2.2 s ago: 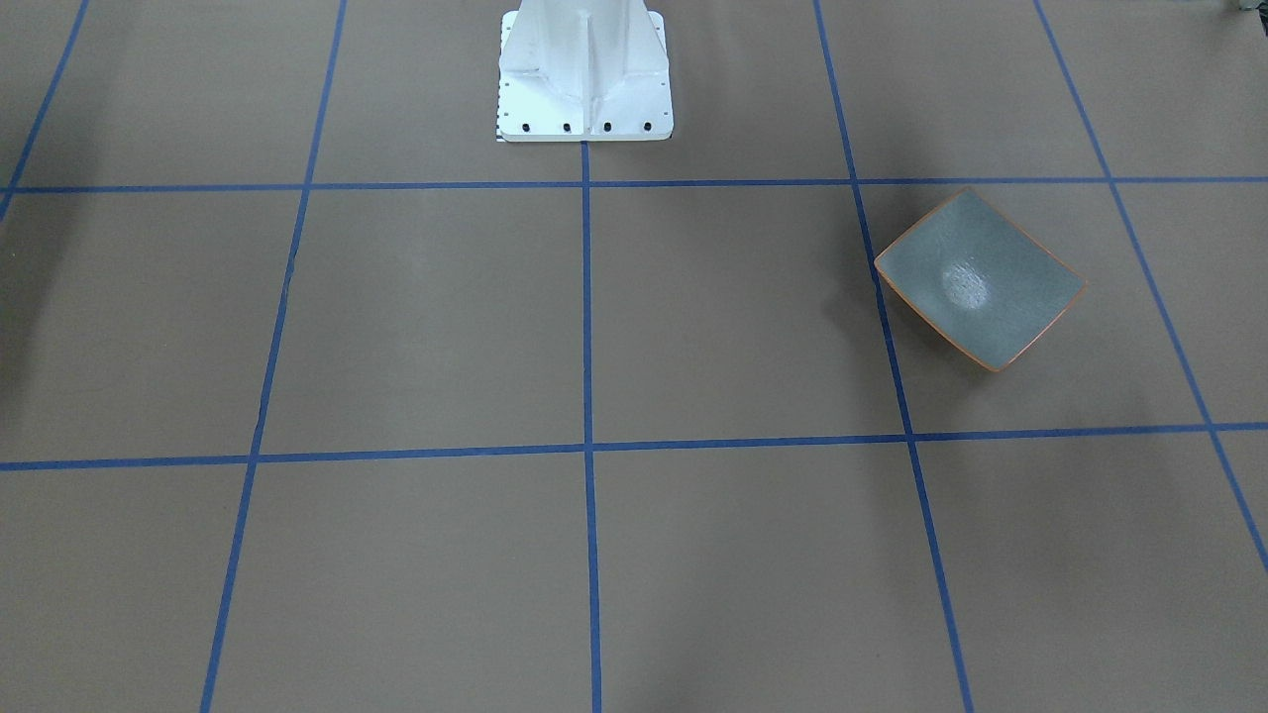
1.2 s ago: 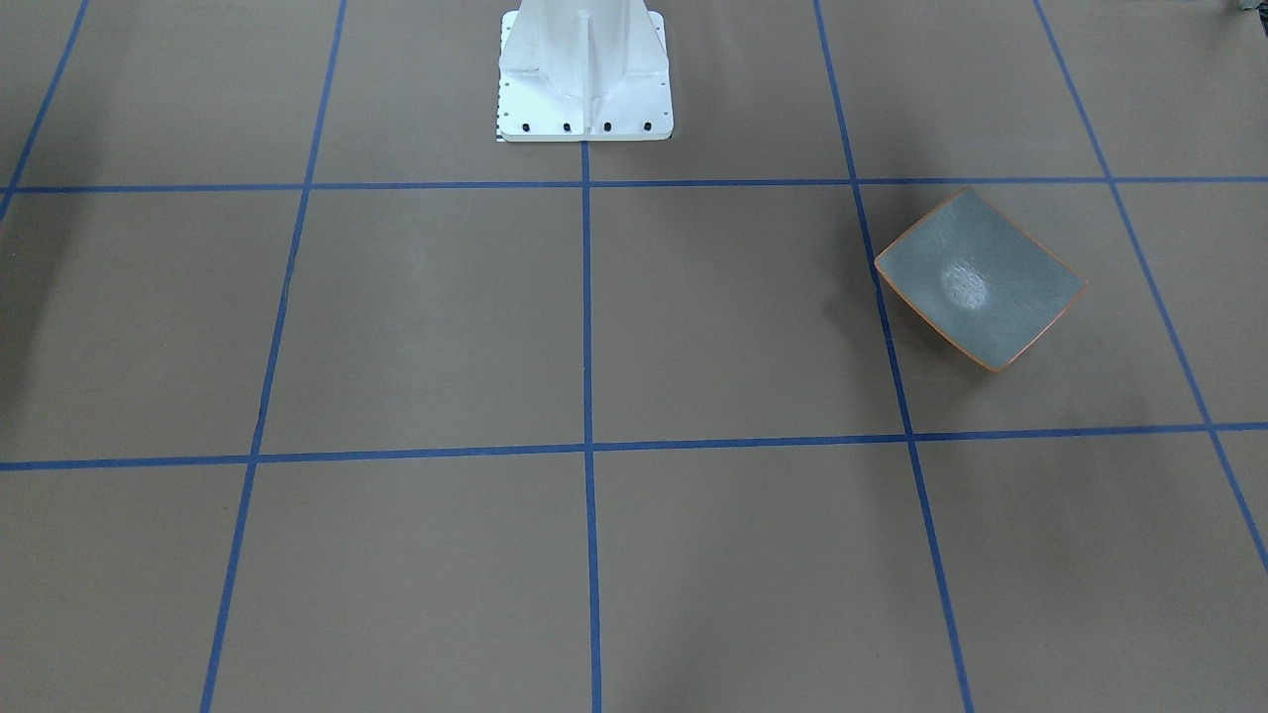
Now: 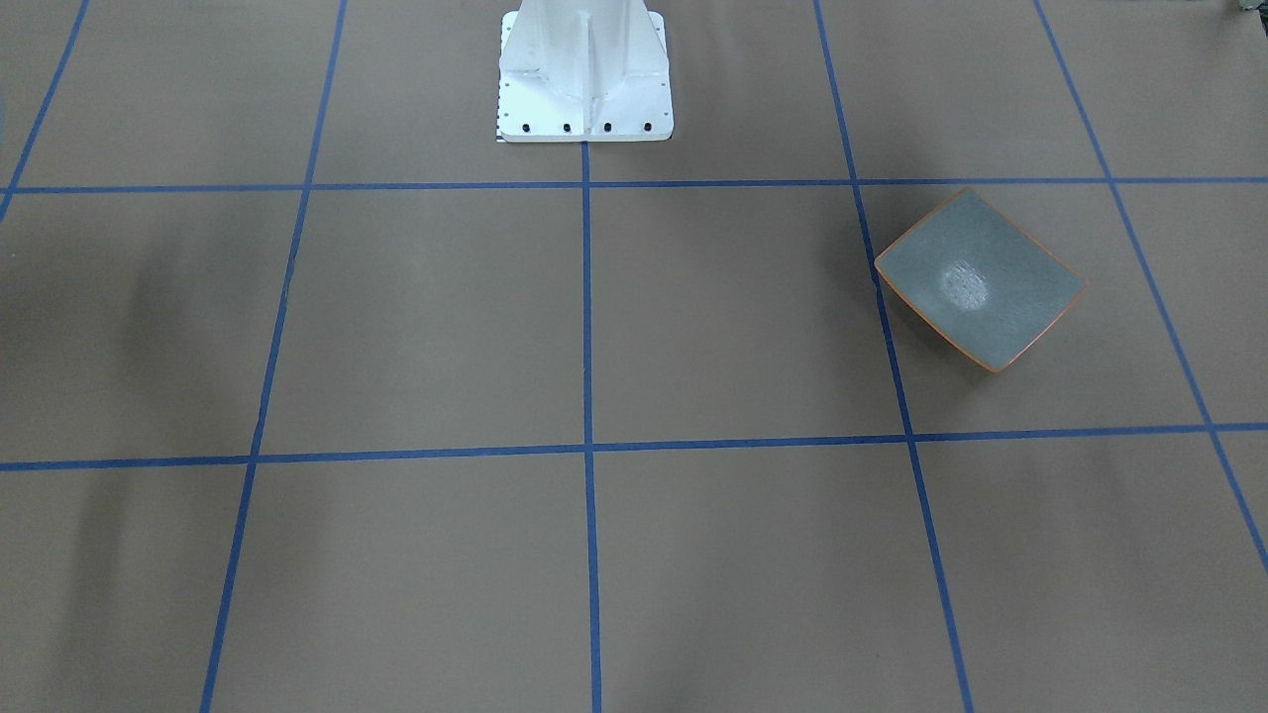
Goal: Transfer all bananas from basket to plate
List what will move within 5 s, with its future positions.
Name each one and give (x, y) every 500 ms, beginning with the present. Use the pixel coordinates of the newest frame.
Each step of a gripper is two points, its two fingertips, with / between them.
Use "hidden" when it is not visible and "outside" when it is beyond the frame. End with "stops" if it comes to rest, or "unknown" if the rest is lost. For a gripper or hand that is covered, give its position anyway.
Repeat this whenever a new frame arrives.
slim yellow banana: hidden (315, 303) (390, 278) (473, 251) (522, 232) (530, 223) (541, 207) (546, 198) (545, 196) (544, 195) (567, 195)
robot's left gripper: outside outside/(1234, 268) (1047, 300)/(986, 300) (804, 258)/(737, 257) (665, 211)/(597, 201) (599, 186)/(529, 172) (585, 185)/(515, 171) (584, 191)/(513, 177) (564, 198)/(519, 189) stops
robot's right gripper: outside (297, 384)/(259, 382) (444, 342)/(410, 340) (500, 319)/(466, 319) (523, 306)/(490, 308) (531, 296)/(497, 299) (543, 277)/(510, 281) (557, 254)/(523, 259) (558, 251)/(525, 256) (563, 249)/(526, 255) (577, 237)/(503, 252)

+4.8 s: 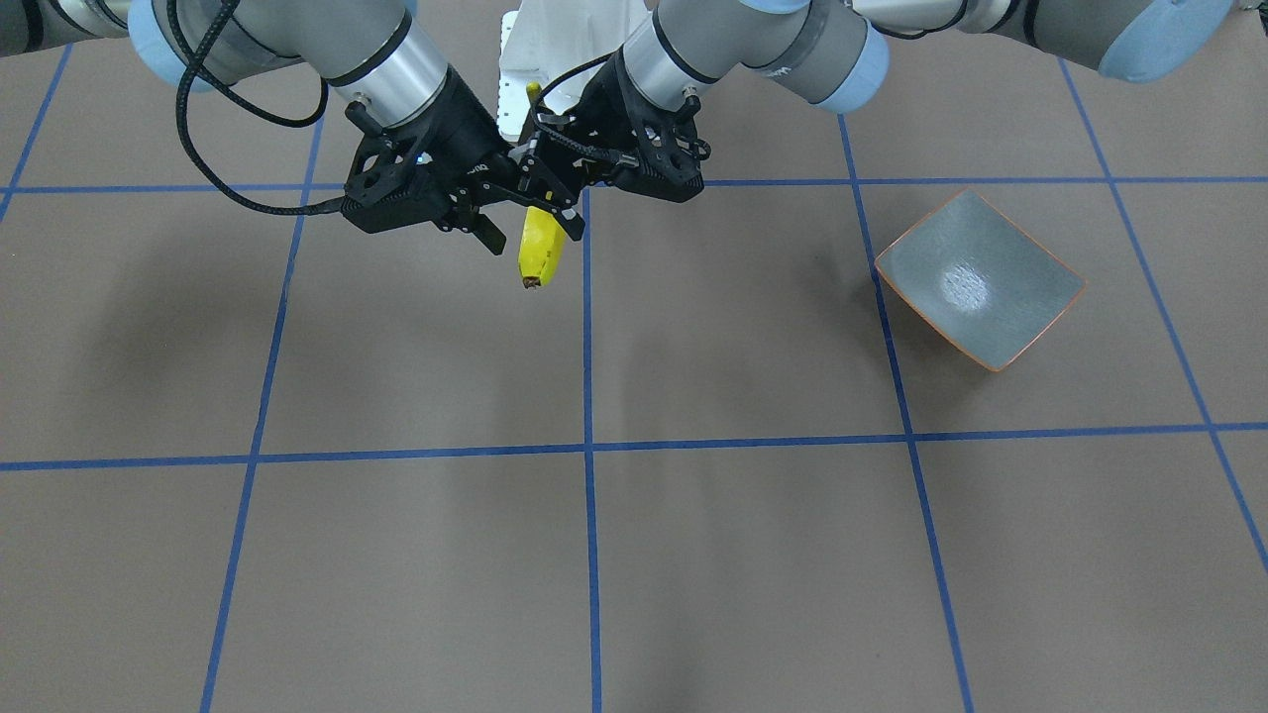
slim yellow banana: (543, 194) (600, 196) (657, 197) (744, 205) (856, 219) (962, 233) (978, 247) (997, 266) (1010, 269) (995, 269) (991, 269)
robot's left gripper: (559, 195)/(522, 188) (564, 200)/(529, 194) (618, 201)/(585, 197) (773, 202)/(746, 203) (910, 213)/(889, 222) (947, 214)/(928, 227) (962, 226)/(944, 241) (982, 241)/(963, 258) (999, 236)/(979, 256) (1021, 230)/(986, 263) (1112, 256)/(1073, 282)
robot's right gripper: (578, 238)/(509, 251) (556, 247)/(482, 260) (431, 293)/(361, 297) (335, 328)/(264, 330) (300, 341)/(228, 344) (293, 345)/(221, 347) (294, 345)/(222, 347) (294, 345)/(222, 347) (293, 345)/(221, 347) (235, 352)/(160, 357) (59, 386)/outside

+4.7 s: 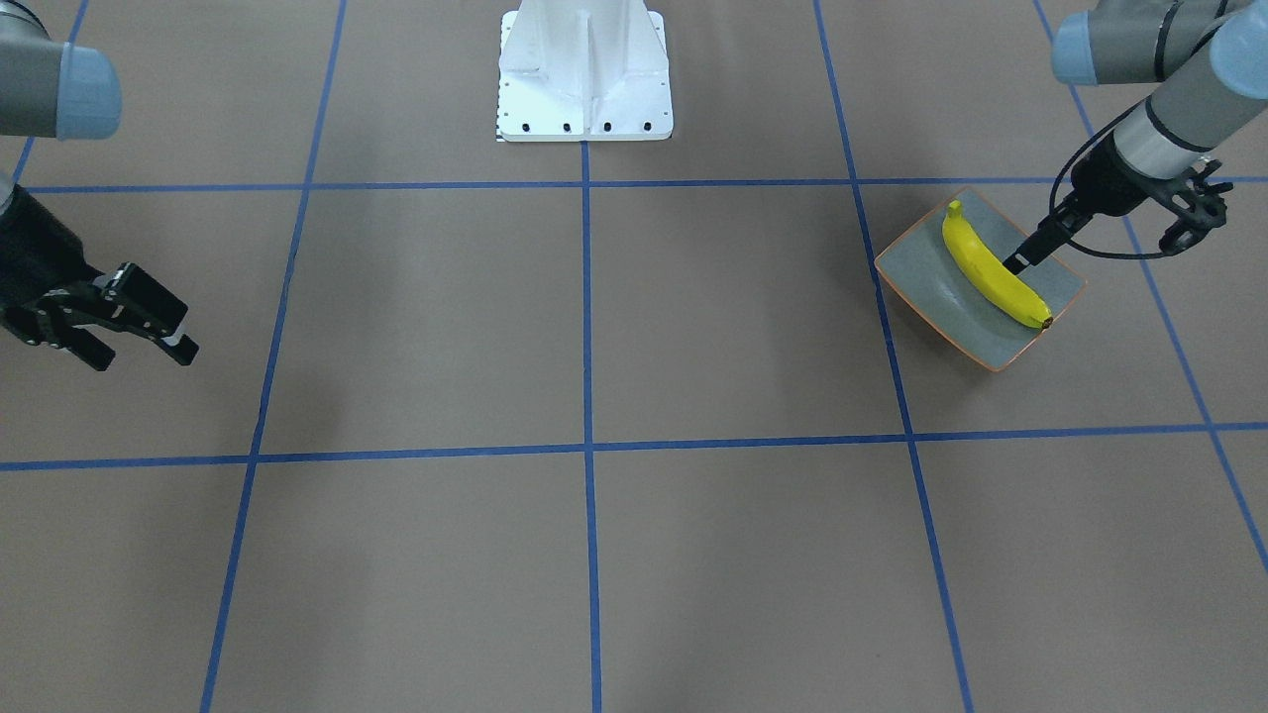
robot's left gripper: (1044, 237)/(1009, 269) (1130, 261)/(1090, 285) (1138, 265)/(1098, 289) stops
robot's right gripper: (193, 361)/(114, 367) outside outside outside outside outside outside outside outside outside outside

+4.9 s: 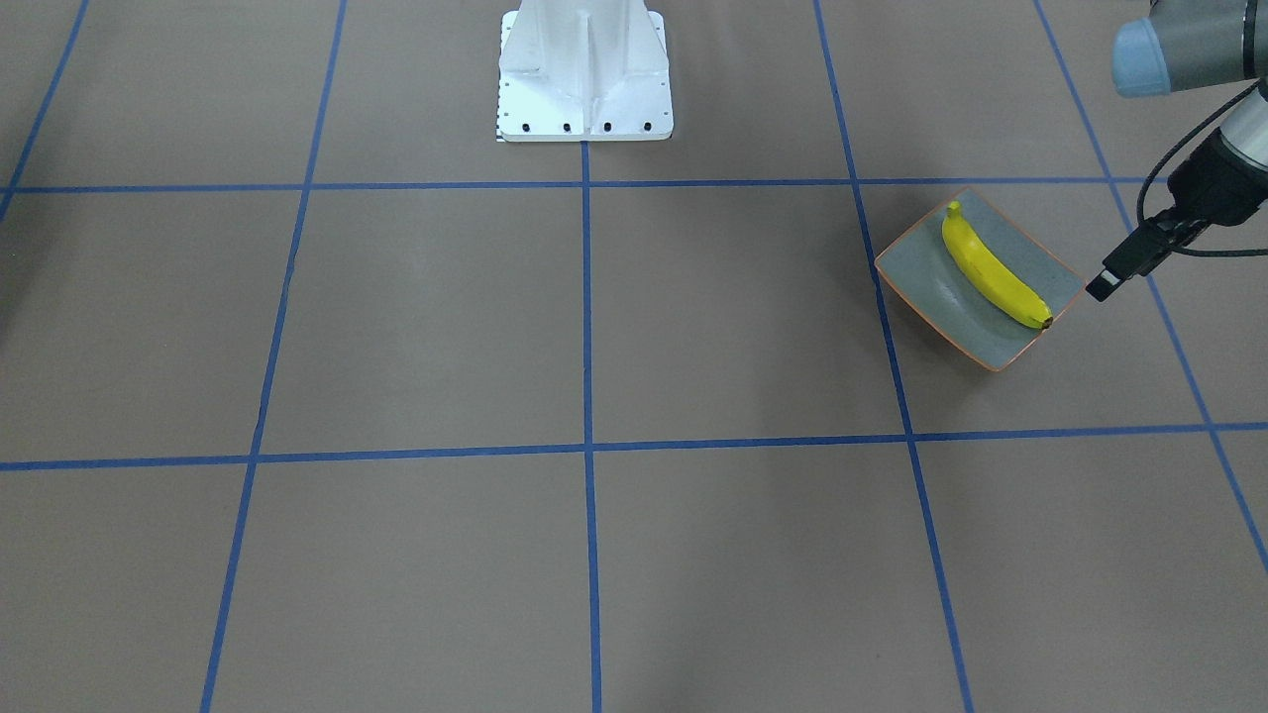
large yellow banana: hidden hidden hidden hidden hidden hidden (418, 309) (465, 276) (512, 242) (549, 215) (550, 212)
robot's left gripper: (1135, 275)/(1093, 297) (1134, 275)/(1092, 297) (1133, 276)/(1091, 298) (1120, 299)/(1076, 320) (1022, 326)/(970, 340) (868, 311)/(814, 322) (714, 257)/(654, 262) (628, 217)/(563, 209) (602, 210)/(535, 200) (594, 208)/(528, 198) (588, 207)/(524, 196)
robot's right gripper: outside outside outside outside outside (246, 424)/(205, 425) (428, 376)/(390, 374) (520, 324)/(486, 322) (552, 282)/(518, 282) (556, 274)/(522, 274) (558, 272)/(523, 273)

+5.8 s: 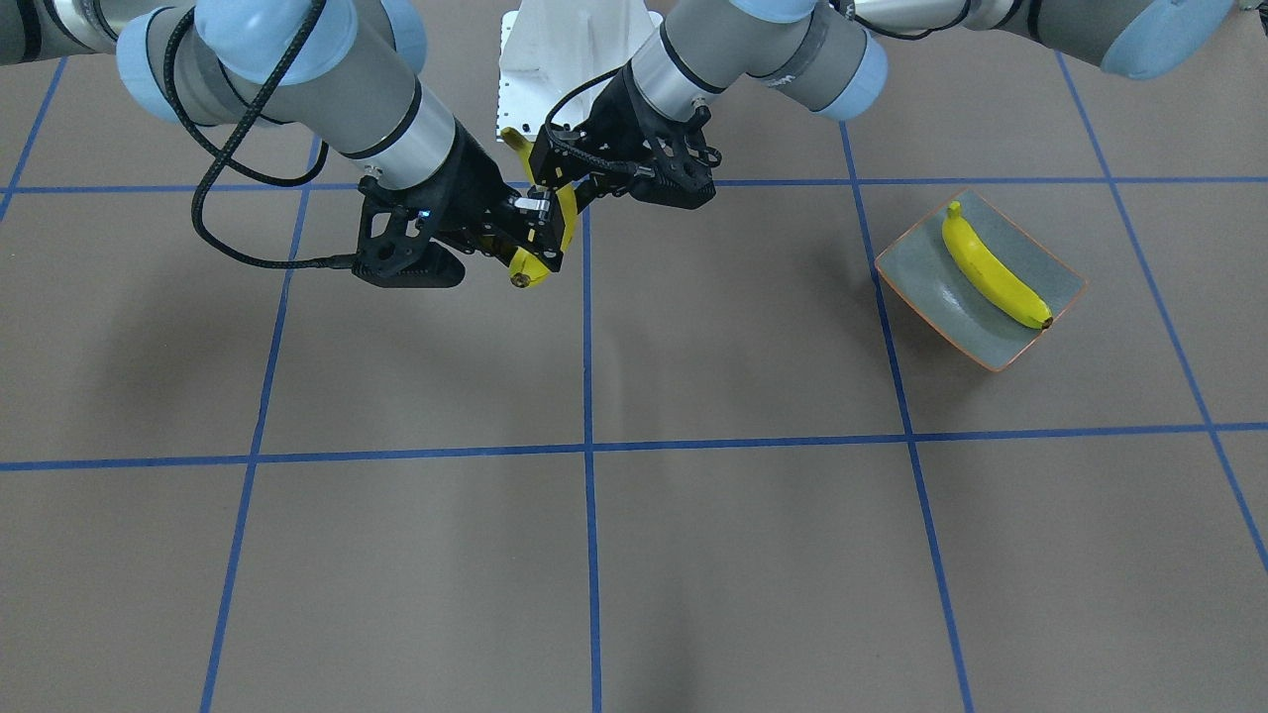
large yellow banana: (551, 208) (542, 220) (560, 228) (627, 228) (735, 237) (896, 259) (940, 275) (954, 289) (964, 296) (967, 287) (969, 281)
robot's left gripper: (571, 208)/(529, 202) (566, 208)/(535, 204) (570, 210)/(540, 205) (625, 208)/(598, 207) (759, 203)/(742, 210) (904, 214)/(898, 229) (972, 237)/(972, 255) (979, 248)/(979, 267) (979, 236)/(980, 271) (984, 233)/(979, 273) (995, 255)/(970, 295)
robot's right gripper: (557, 265)/(523, 266) (565, 262)/(511, 264) (570, 260)/(495, 262) (495, 284)/(422, 278) (429, 315)/(359, 303) (414, 326)/(345, 313) (407, 328)/(338, 316) (403, 329)/(334, 317) (399, 328)/(330, 317) (326, 342)/(256, 334) (89, 346)/(9, 348)

